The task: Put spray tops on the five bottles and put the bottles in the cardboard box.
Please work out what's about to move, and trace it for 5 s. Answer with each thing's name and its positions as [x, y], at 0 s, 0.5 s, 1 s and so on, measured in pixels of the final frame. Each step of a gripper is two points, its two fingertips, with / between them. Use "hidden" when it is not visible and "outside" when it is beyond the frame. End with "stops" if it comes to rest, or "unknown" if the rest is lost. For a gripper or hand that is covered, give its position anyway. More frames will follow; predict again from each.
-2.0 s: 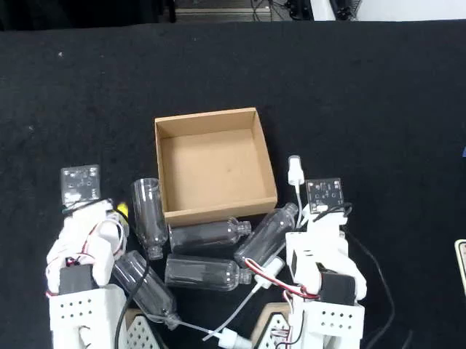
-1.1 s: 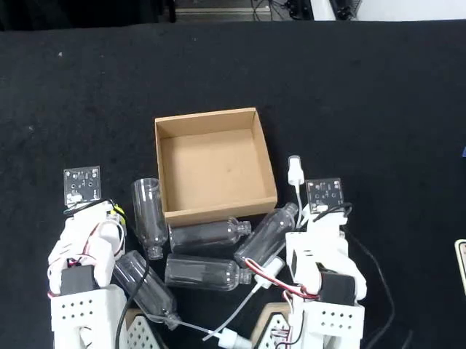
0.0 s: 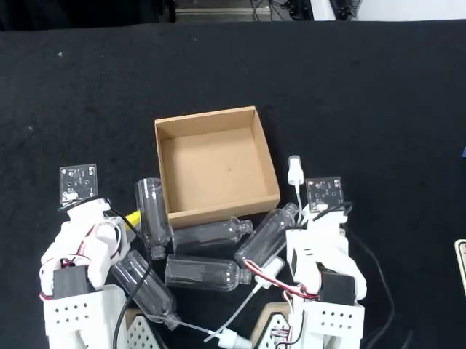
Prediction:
clear plastic bottle: [154, 217] [154, 217] [154, 217] [152, 217] [145, 217] [150, 216] [150, 216] [149, 217] [146, 218] stops
left gripper: [107, 218]/[142, 211] [100, 214]/[133, 203] [101, 214]/[133, 203] [101, 214]/[134, 204] [101, 214]/[134, 204] [101, 214]/[134, 204] [112, 198]/[146, 190] [125, 177]/[161, 174] [136, 165]/[168, 164] [143, 163]/[165, 160] [148, 152]/[168, 149]
right gripper: [304, 225]/[312, 224] [307, 190]/[317, 189] [285, 160]/[297, 157] [272, 162]/[286, 159] [267, 168]/[283, 165] [279, 178]/[296, 177] [279, 180]/[295, 179] [275, 180]/[291, 179] [272, 181]/[289, 179] stops

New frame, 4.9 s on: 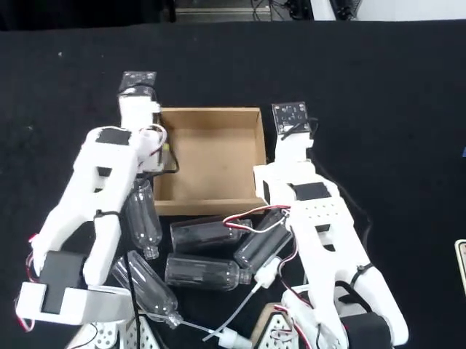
clear plastic bottle: [144, 217] [144, 217] [144, 217] [144, 217] [144, 217] [144, 217] [144, 217] [141, 221] [135, 228] [130, 233] [130, 233]
left gripper: [149, 151]/[168, 148] [146, 156]/[166, 153] [131, 142]/[159, 142] [117, 169]/[145, 172] [93, 185]/[119, 187] [95, 187]/[125, 191] [108, 192]/[140, 212] [102, 198]/[130, 220] [89, 199]/[114, 210] [74, 198]/[100, 201] [98, 200]/[125, 220]

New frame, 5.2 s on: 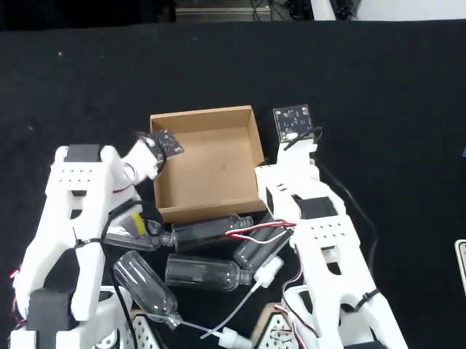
clear plastic bottle: [130, 233] [122, 228] [101, 218] [90, 212] [89, 211] [86, 210] [83, 207] [76, 199] [73, 202] [85, 192] [96, 185]
left gripper: [120, 206]/[143, 234] [109, 215]/[127, 242] [87, 213]/[105, 233] [77, 205]/[98, 224] [82, 189]/[111, 209] [85, 190]/[111, 208] [84, 187]/[110, 198] [76, 178]/[101, 181] [71, 179]/[97, 182] [77, 168]/[106, 166] [82, 160]/[113, 154]
right gripper: [272, 182]/[289, 180] [272, 182]/[289, 180] [272, 183]/[289, 181] [272, 185]/[289, 182] [272, 185]/[289, 182] [272, 185]/[289, 182] [272, 185]/[289, 182] [272, 185]/[289, 182] [273, 183]/[289, 181] [275, 172]/[292, 171] [275, 163]/[291, 162]

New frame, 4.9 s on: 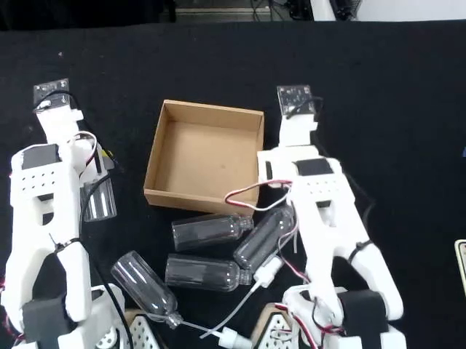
cardboard box: [205, 158] [205, 158] [213, 159] [222, 159] [218, 158] [213, 158] stops
right gripper: [277, 164]/[293, 163] [267, 157]/[282, 157] [269, 166]/[281, 164] [278, 159]/[289, 156] [273, 160]/[285, 158] [268, 161]/[281, 161] [275, 161]/[290, 159] [265, 215]/[278, 203] [272, 232]/[285, 218] [320, 203]/[337, 204] [333, 197]/[352, 203]

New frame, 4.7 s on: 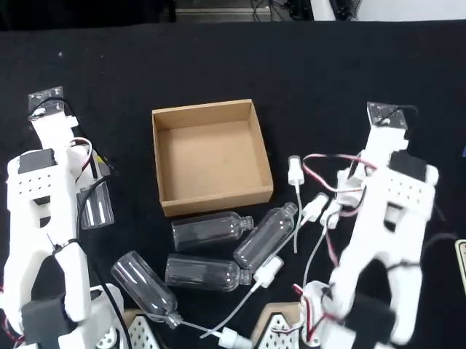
clear plastic bottle: [92, 193] [92, 193] [92, 193] [92, 193] [92, 193] [92, 194] [92, 189] [91, 170] [90, 151] [136, 151] [162, 158]
white spray top: [323, 233] [313, 233] [304, 233] [304, 233] [304, 233] [307, 235] [318, 220] [332, 180] [345, 140] [304, 91] [267, 76]
left gripper: [78, 166]/[108, 159] [78, 166]/[108, 159] [78, 166]/[108, 159] [78, 166]/[108, 159] [78, 166]/[108, 159] [78, 167]/[108, 161] [77, 162]/[109, 156] [73, 145]/[110, 140] [69, 128]/[111, 123] [116, 127]/[159, 130] [145, 135]/[187, 142]
right gripper: [339, 192]/[358, 198] [328, 201]/[348, 206] [322, 208]/[343, 212] [323, 200]/[345, 204] [315, 198]/[336, 203] [313, 210]/[329, 214] [321, 196]/[335, 199] [335, 153]/[352, 156] [350, 109]/[368, 113] [306, 56]/[332, 56] [265, 45]/[299, 38]

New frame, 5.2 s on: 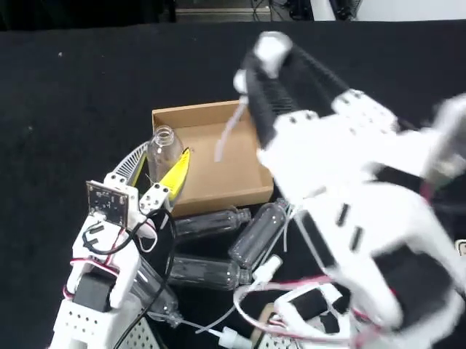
clear plastic bottle: [165, 162] [178, 167] [178, 167] [178, 167] [177, 166] [158, 151] [137, 119] [156, 104] [164, 110] [168, 124] [170, 128]
white spray top: [255, 80] [210, 59] [200, 71] [191, 97] [180, 138] [153, 130] [130, 87] [157, 62] [165, 76] [169, 92] [171, 98]
left gripper: [149, 141]/[189, 148] [163, 148]/[202, 156] [163, 148]/[202, 156] [163, 148]/[202, 156] [162, 146]/[201, 155] [139, 126]/[182, 132] [116, 93]/[162, 95] [139, 80]/[182, 81] [149, 87]/[186, 90] [154, 100]/[188, 103] [157, 103]/[190, 105]
right gripper: [251, 54]/[289, 43] [205, 32]/[237, 26] [193, 45]/[224, 39] [182, 74]/[210, 66] [174, 116]/[196, 101] [272, 113]/[281, 108] [286, 141]/[295, 142] [285, 145]/[294, 146] stops

